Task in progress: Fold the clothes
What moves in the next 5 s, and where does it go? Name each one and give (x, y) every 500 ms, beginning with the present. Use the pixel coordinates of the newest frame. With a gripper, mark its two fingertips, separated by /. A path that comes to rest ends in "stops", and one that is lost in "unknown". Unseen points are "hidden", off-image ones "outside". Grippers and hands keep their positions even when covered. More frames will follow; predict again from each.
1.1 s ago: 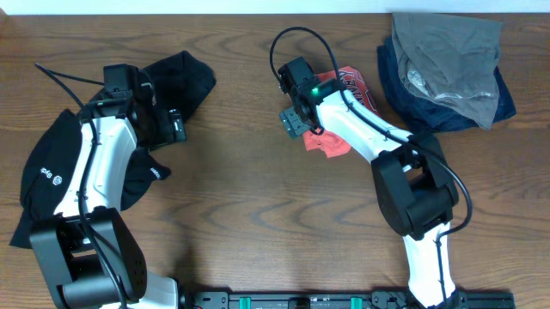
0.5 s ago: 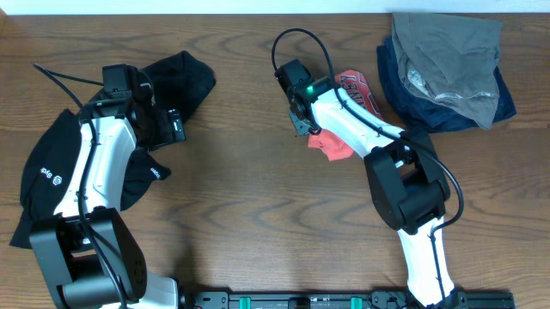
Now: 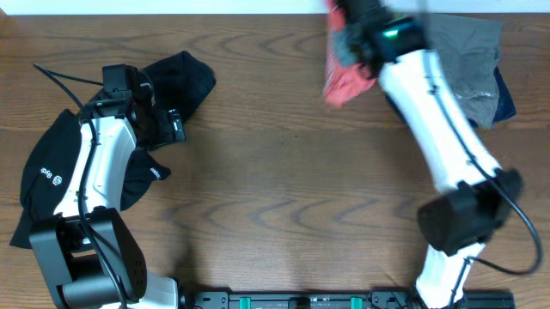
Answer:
red shirt with lettering: (349, 56) (473, 51) (475, 51) (487, 51) (509, 50) (504, 49) (474, 49) (468, 51) (458, 47) stops
robot's right gripper: (361, 36)/(362, 36) (492, 6)/(494, 6) (491, 23)/(493, 23) (490, 29)/(491, 28) (548, 31)/outside (520, 23)/(521, 23) (441, 33)/(445, 32) (395, 43)/(436, 31) (441, 53)/(484, 61) (431, 85)/(459, 94) (443, 54)/(489, 65)

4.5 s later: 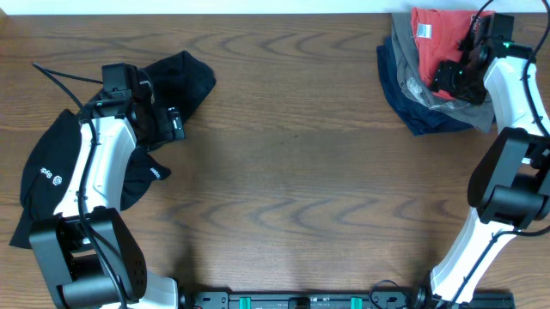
robot's left gripper: (138, 137)/(178, 129) (138, 137)/(178, 129) (138, 137)/(178, 129) (138, 137)/(178, 129) (138, 137)/(178, 129) (138, 137)/(178, 129) (138, 137)/(178, 129) (122, 122)/(166, 114) (107, 141)/(161, 138) (139, 167)/(186, 167) (143, 172)/(189, 173)
robot's right gripper: (431, 85)/(459, 94) (443, 54)/(489, 65) (465, 61)/(521, 67) (456, 100)/(518, 98) (409, 165)/(457, 161) (405, 173)/(451, 169) stops

